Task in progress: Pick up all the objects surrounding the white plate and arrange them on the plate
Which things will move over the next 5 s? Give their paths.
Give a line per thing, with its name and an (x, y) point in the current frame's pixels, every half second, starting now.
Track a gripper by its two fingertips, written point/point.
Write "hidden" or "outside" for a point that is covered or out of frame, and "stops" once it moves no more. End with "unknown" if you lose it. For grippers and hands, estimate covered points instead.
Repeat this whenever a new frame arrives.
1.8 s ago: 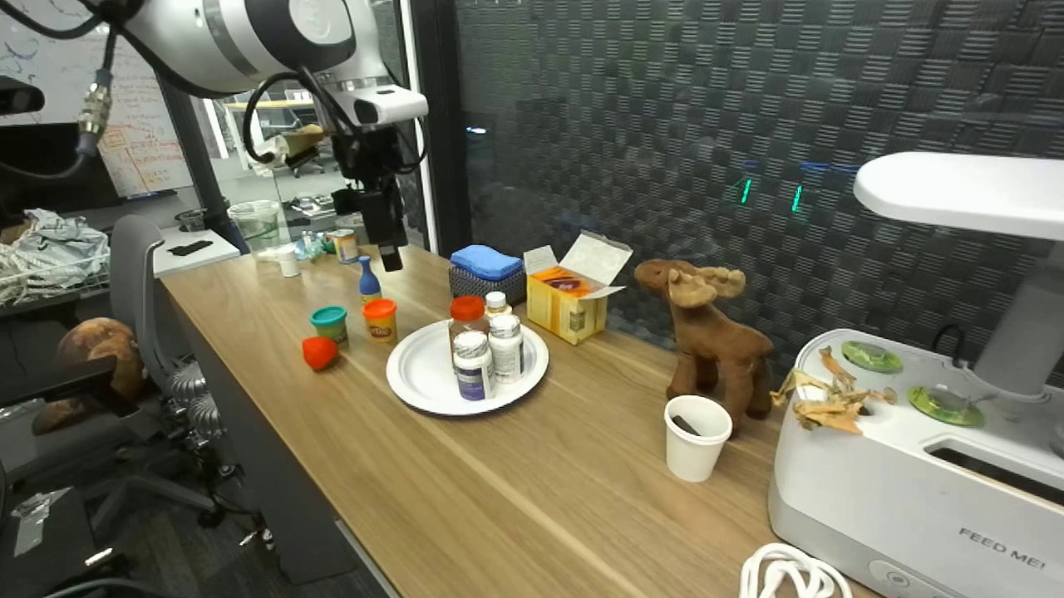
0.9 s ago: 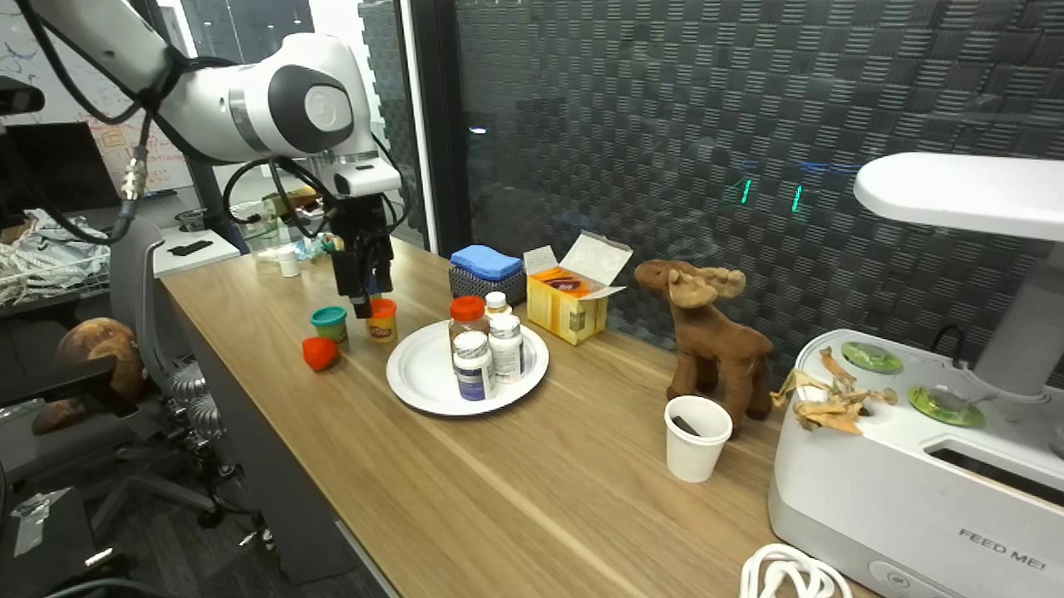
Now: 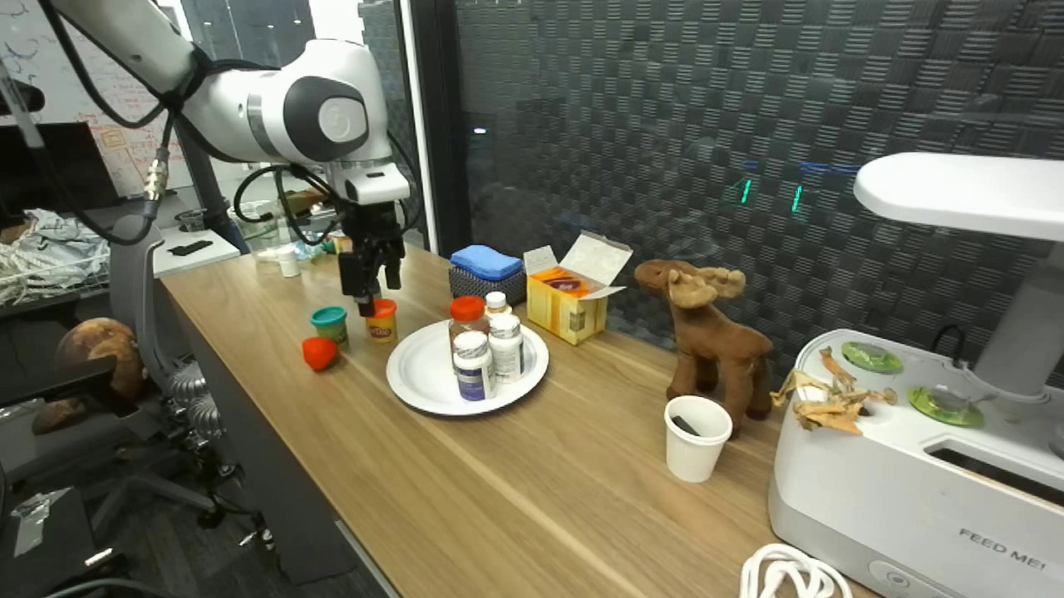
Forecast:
orange-lidded Play-Doh tub: (381, 321) (381, 320) (382, 319) (410, 311) (443, 309) (463, 318) (465, 327) hidden hidden hidden hidden
gripper: (370, 314)/(394, 289) (370, 321)/(392, 298) (376, 321)/(390, 306) (401, 306)/(415, 291) (434, 312)/(448, 296) (459, 318)/(474, 302) (458, 327)/(473, 311) (452, 307)/(475, 280) (424, 252)/(434, 225) (373, 205)/(364, 183) (322, 218)/(299, 196)

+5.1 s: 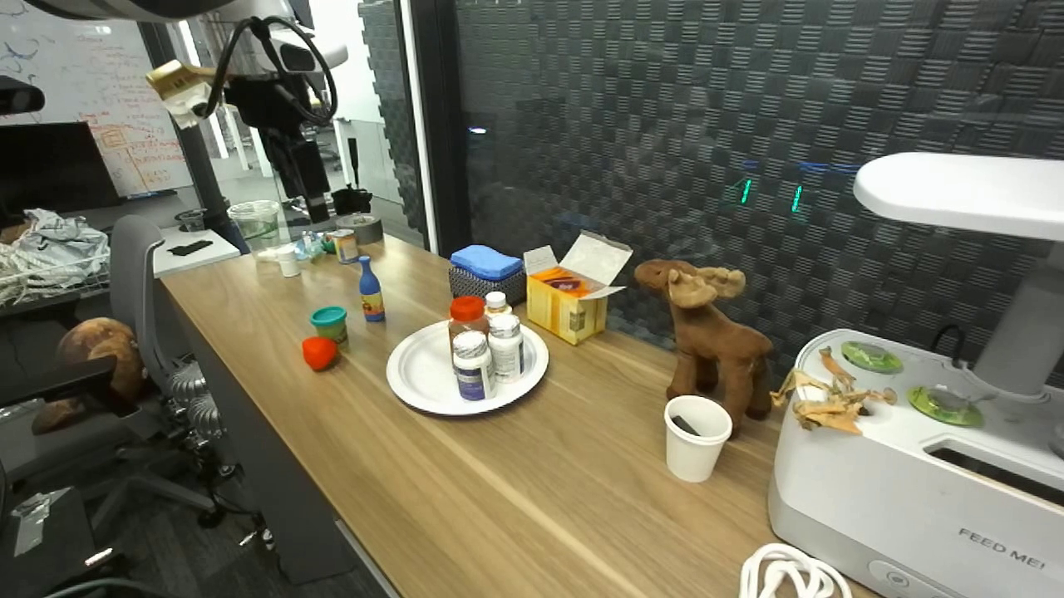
teal-lidded Play-Doh tub: (331, 326) (331, 326) (331, 326) (331, 326) (331, 326) (329, 325) (327, 324) (350, 303) (376, 311) (398, 333) (417, 350)
gripper: (321, 219)/(297, 197) (325, 231)/(300, 209) (327, 279)/(297, 261) (320, 309)/(287, 294) (336, 314)/(302, 305) (347, 322)/(315, 312) (340, 325)/(322, 319) (356, 303)/(341, 296) (392, 302)/(383, 294) (407, 339)/(404, 327) (422, 353)/(423, 338)

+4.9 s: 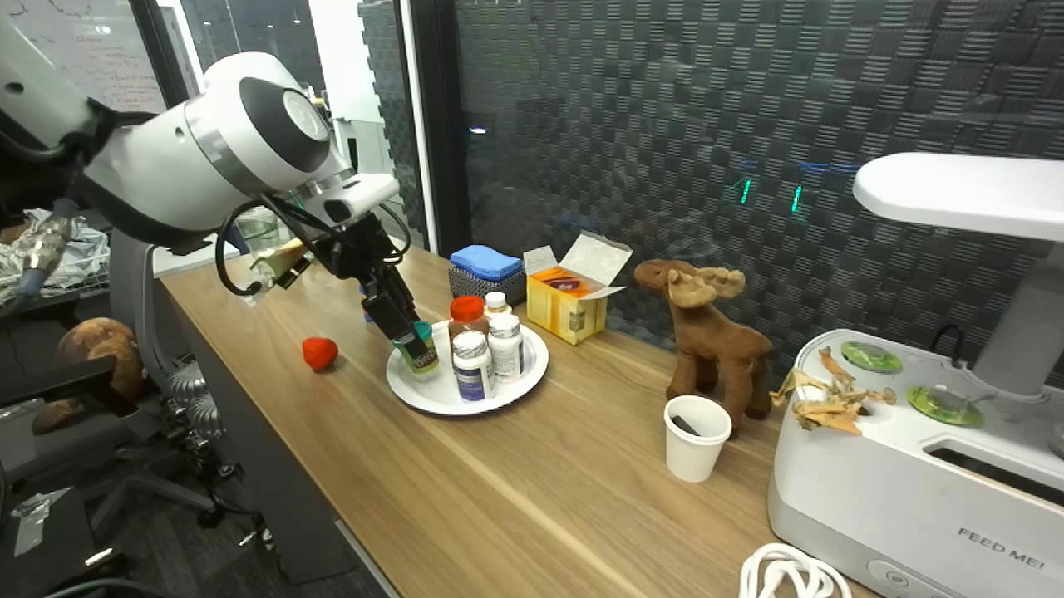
teal-lidded Play-Doh tub: (416, 347) (424, 366) (432, 369) stops
gripper: (421, 351)/(421, 337) (426, 370)/(429, 353) (422, 373)/(426, 348) (391, 333)/(397, 304) (362, 281)/(373, 252) (372, 268)/(385, 241) (364, 268)/(377, 247) (367, 262)/(380, 242) (368, 271)/(380, 252) (369, 270)/(378, 256) (371, 267)/(373, 263)

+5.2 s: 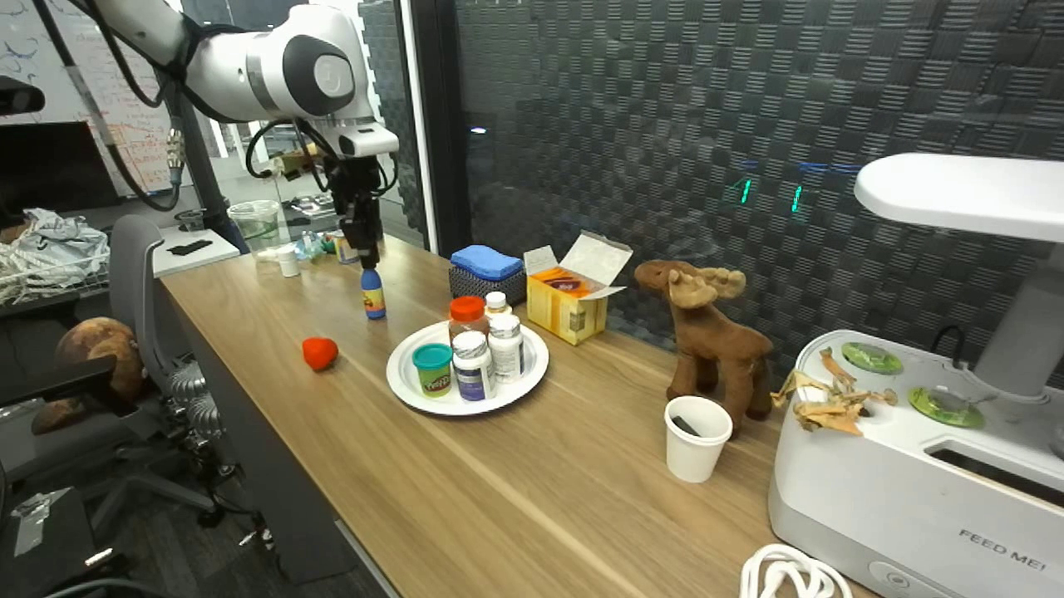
small blue bottle: (372, 289) (385, 274) (406, 269) (419, 286) (427, 301) (427, 315) (424, 327) (421, 338) (421, 343) (402, 356) (406, 368)
gripper: (371, 267)/(374, 262) (384, 250)/(386, 246) (400, 245)/(403, 241) (413, 263)/(417, 257) (420, 277)/(425, 270) (417, 292)/(423, 285) (413, 311)/(419, 304) (412, 319)/(418, 311) (414, 324)/(421, 315) (398, 346)/(424, 315) (391, 345)/(425, 305)

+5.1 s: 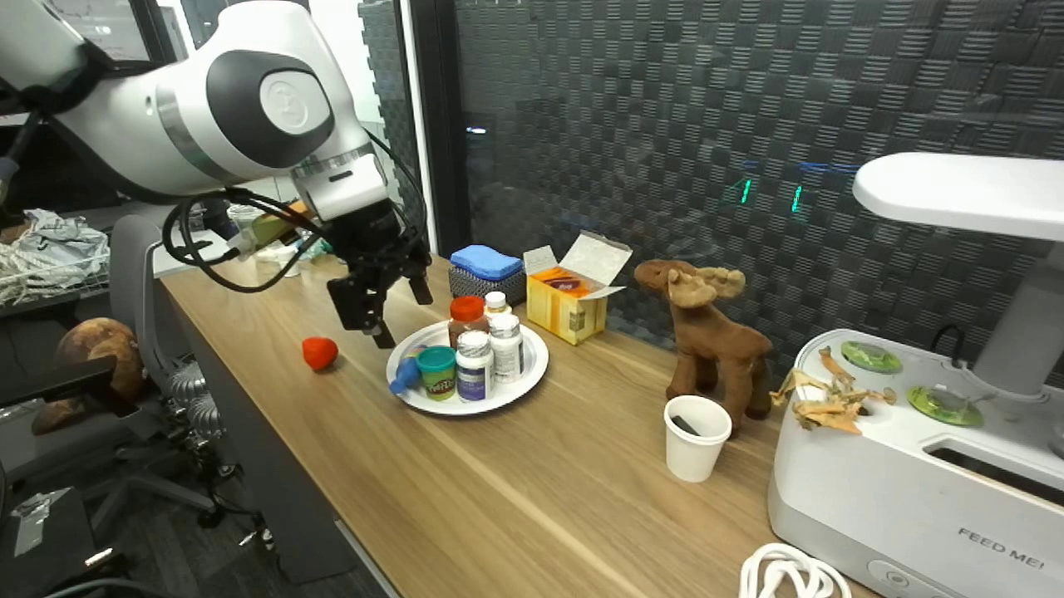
red toy strawberry: (319, 352) (319, 352) (319, 352) (319, 352) (321, 346) (324, 339) (358, 329) (405, 315) (435, 331) stops
gripper: (390, 345)/(424, 304) (386, 342)/(420, 302) (344, 326)/(371, 289) (297, 356)/(317, 320) (319, 369)/(330, 334) (330, 350)/(335, 330) (358, 339)/(364, 318) (422, 328)/(428, 307) (426, 314)/(432, 289) (427, 293)/(431, 273) (340, 259)/(354, 228)

